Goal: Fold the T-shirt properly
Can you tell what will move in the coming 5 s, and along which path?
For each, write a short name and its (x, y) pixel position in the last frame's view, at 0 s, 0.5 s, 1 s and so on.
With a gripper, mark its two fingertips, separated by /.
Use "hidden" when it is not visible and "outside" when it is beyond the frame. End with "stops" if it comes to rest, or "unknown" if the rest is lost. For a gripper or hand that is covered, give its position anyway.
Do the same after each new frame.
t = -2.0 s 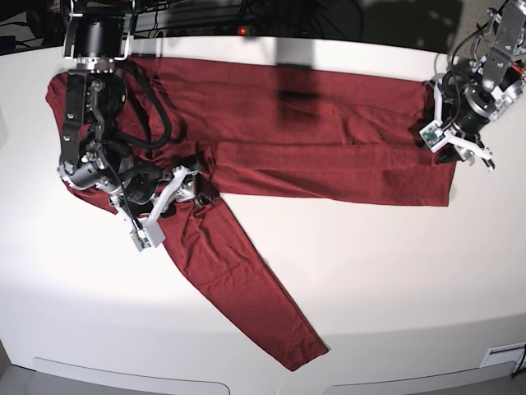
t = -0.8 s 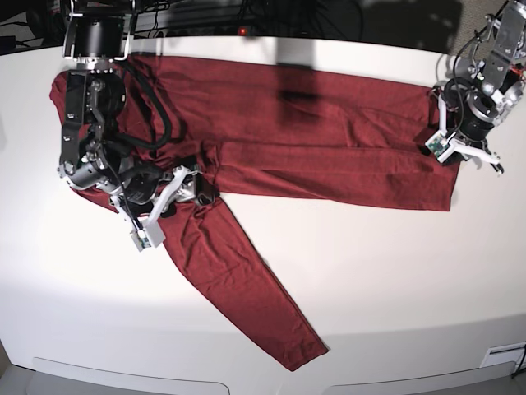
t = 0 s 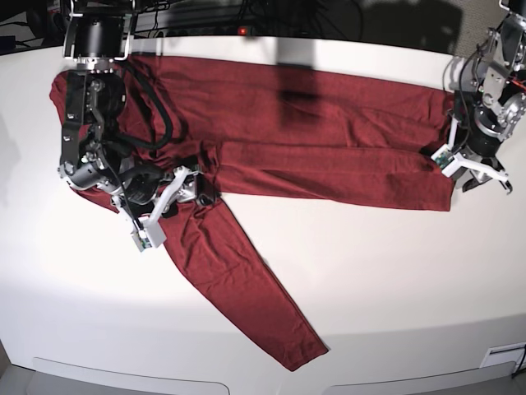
robot's left gripper: (462, 187)/(453, 175) (474, 186)/(467, 173) (471, 182)/(464, 169) (447, 176)/(440, 163) (443, 169)/(443, 168) (465, 170)/(465, 169) (462, 120)/(462, 120) (456, 117)/(456, 116) (476, 149)/(465, 136) (488, 230)/(471, 221) (488, 228)/(471, 220)
robot's right gripper: (215, 203)/(184, 219) (215, 202)/(184, 218) (215, 202)/(184, 218) (215, 202)/(184, 218) (215, 202)/(184, 218) (214, 201)/(184, 217) (214, 201)/(184, 217) (214, 201)/(184, 217) (216, 210)/(185, 225) (240, 298)/(208, 305) (228, 313)/(194, 312)

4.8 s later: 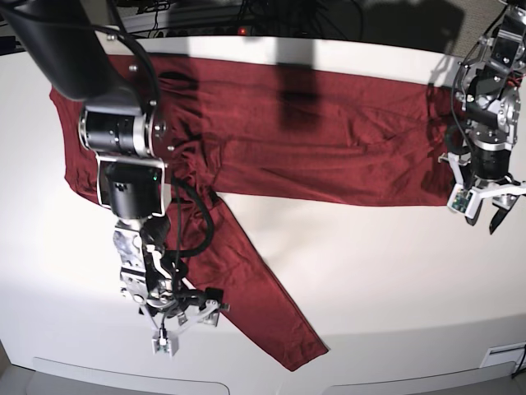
robot's left gripper: (487, 230)/(470, 221) (489, 227)/(471, 218) (489, 226)/(471, 218) (489, 226)/(471, 218) (489, 226)/(471, 218) (489, 226)/(472, 217) (490, 225)/(473, 216) (490, 224)/(473, 215) (488, 223)/(470, 214) (474, 228)/(455, 219) (393, 256)/(374, 251)
robot's right gripper: (221, 326)/(188, 323) (244, 280)/(211, 284) (270, 216)/(245, 238) (246, 184)/(213, 200) (296, 258)/(262, 271) (280, 311)/(245, 320) (277, 266)/(245, 276) (327, 244)/(297, 260) (374, 187)/(357, 217) (320, 251)/(291, 272) (234, 301)/(201, 307)

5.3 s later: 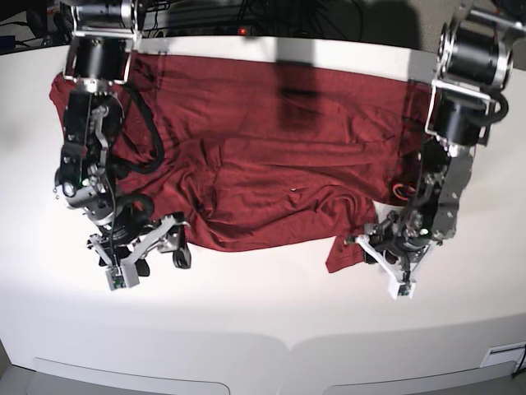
dark red long-sleeved T-shirt: (253, 150) (253, 150) (253, 150) (253, 150) (253, 150) (254, 150) (255, 149) (255, 149) (262, 149) (264, 148) (264, 144)
robot's left gripper: (382, 258)/(364, 257) (378, 250)/(362, 251) (371, 243)/(356, 245) (364, 242)/(363, 242) (363, 242)/(362, 242) (363, 241)/(361, 241) (364, 240)/(363, 240) (369, 243)/(368, 242) (423, 261)/(422, 261) (423, 278)/(422, 278) (453, 258)/(451, 257)
robot's right gripper: (199, 269)/(165, 280) (196, 251)/(162, 262) (196, 251)/(162, 263) (165, 243)/(141, 247) (176, 248)/(151, 249) (191, 230)/(166, 231) (183, 213)/(182, 213) (200, 231)/(199, 231) (222, 243)/(221, 244) (200, 223)/(200, 224) (163, 237)/(162, 237)

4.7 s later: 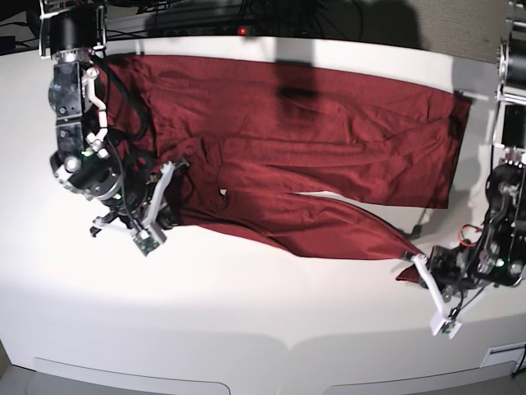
dark red long-sleeved T-shirt: (265, 147) (264, 142) (263, 137) (264, 133) (266, 131) (267, 130) (267, 130) (267, 130) (267, 130) (266, 130) (266, 152)
robot's left gripper: (423, 278)/(422, 278) (457, 254)/(456, 253) (456, 247)/(455, 247) (447, 200)/(446, 199) (446, 170)/(445, 169) (434, 162)/(432, 161) (440, 137)/(439, 136) (449, 141)/(432, 129) (443, 174)/(423, 165) (418, 171)/(399, 164) (422, 174)/(405, 168)
robot's right gripper: (185, 227)/(184, 227) (158, 241)/(158, 242) (146, 223)/(145, 224) (120, 190)/(119, 191) (100, 157)/(99, 157) (107, 136)/(106, 136) (114, 121)/(109, 124) (116, 113)/(104, 119) (132, 160)/(120, 165) (163, 173)/(152, 175) (195, 176)/(185, 178)

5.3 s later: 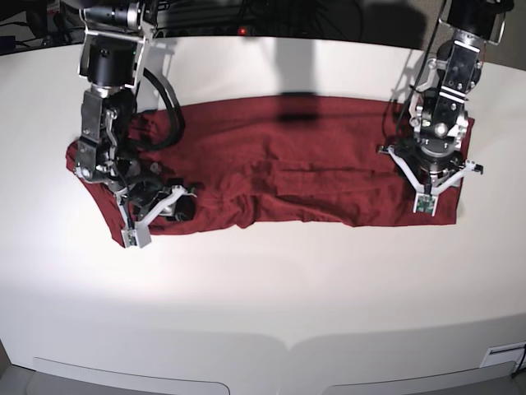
dark red long-sleeved T-shirt: (267, 166) (261, 172) stops
robot's left gripper: (423, 178)/(406, 173) (430, 191)/(413, 186) (433, 210)/(415, 205) (450, 230)/(432, 224) (453, 225)/(421, 213) (519, 242)/(491, 230) outside/(504, 237) outside/(504, 239) outside/(503, 241) outside outside/(503, 238)
robot's right gripper: (194, 207)/(184, 208) (156, 205)/(146, 206) (151, 211)/(142, 211) (151, 213)/(142, 213) (153, 215)/(144, 215) (149, 234)/(139, 235) (151, 234)/(141, 235) (151, 234)/(141, 235) (151, 234)/(141, 236) (155, 241)/(145, 242) (153, 236)/(142, 239)

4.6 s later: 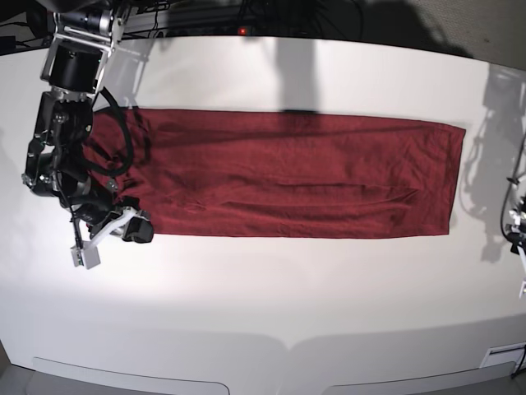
dark red long-sleeved T-shirt: (258, 174) (258, 174) (258, 174) (258, 174) (258, 174) (258, 174) (257, 174) (257, 174) (252, 174) (242, 174) (217, 174)
robot's left gripper: outside (523, 233)/(499, 228) (497, 196)/(478, 199) (468, 196)/(446, 193) (447, 169)/(429, 170) (429, 166)/(413, 168) (420, 168)/(406, 173) (422, 173)/(420, 174) (403, 184)/(402, 184) (403, 207)/(401, 206) (323, 209)/(321, 207)
robot's right gripper: (154, 245)/(145, 246) (154, 227)/(143, 231) (169, 208)/(157, 215) (183, 160)/(171, 167) (184, 162)/(172, 170) (184, 164)/(172, 172) (184, 164)/(172, 172) (184, 164)/(172, 172) (187, 171)/(174, 179) (188, 177)/(175, 184) (186, 178)/(173, 184)

